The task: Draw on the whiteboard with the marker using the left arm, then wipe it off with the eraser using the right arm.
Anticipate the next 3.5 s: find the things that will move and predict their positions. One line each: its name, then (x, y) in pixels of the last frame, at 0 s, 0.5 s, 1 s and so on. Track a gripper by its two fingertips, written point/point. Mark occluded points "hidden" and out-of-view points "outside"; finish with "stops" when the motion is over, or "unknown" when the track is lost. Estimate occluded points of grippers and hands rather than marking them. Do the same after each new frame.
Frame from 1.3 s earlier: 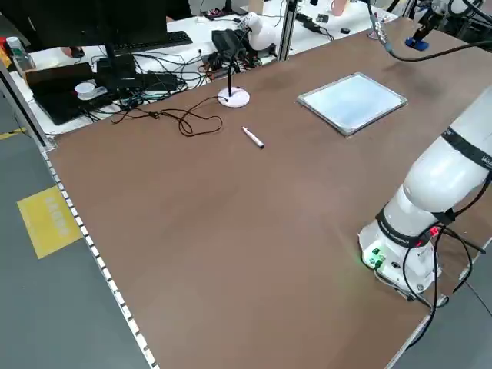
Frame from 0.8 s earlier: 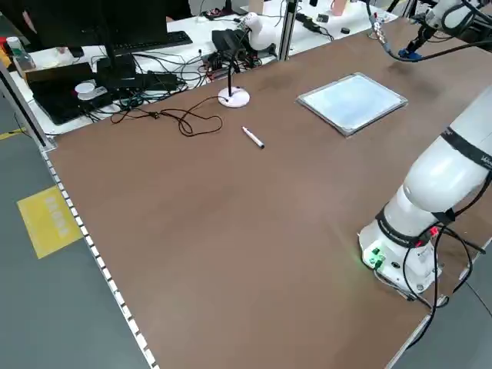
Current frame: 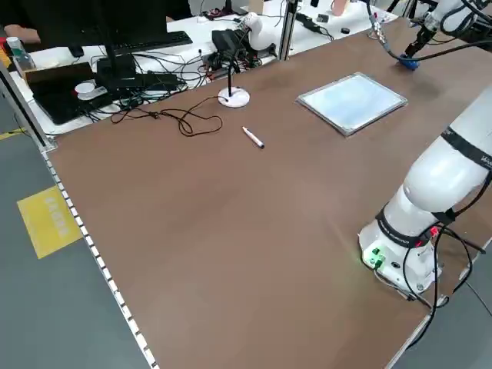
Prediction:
black robot gripper: (403, 62)/(408, 57) (407, 51)/(415, 47) (411, 41)/(421, 37) (415, 32)/(427, 28) (419, 24)/(431, 20) stops

